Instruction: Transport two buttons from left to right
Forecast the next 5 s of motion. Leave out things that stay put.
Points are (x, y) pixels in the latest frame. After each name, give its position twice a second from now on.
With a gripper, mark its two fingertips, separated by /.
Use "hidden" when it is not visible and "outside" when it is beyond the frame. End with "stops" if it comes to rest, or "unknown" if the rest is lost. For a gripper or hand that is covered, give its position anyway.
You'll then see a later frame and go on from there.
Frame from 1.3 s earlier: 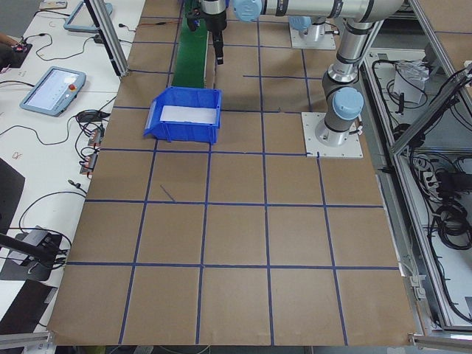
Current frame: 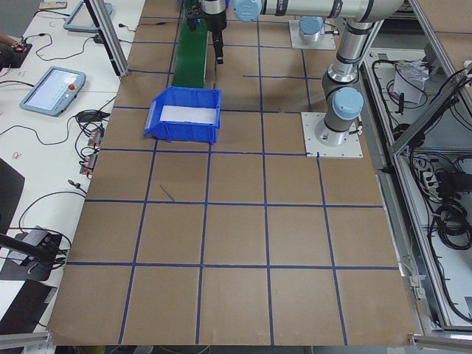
robot's right gripper: (208, 3)/(193, 1) (206, 9)/(191, 8) (204, 11)/(189, 10) (204, 13)/(189, 12) (200, 14)/(190, 13) (193, 1)/outside outside outside outside outside outside

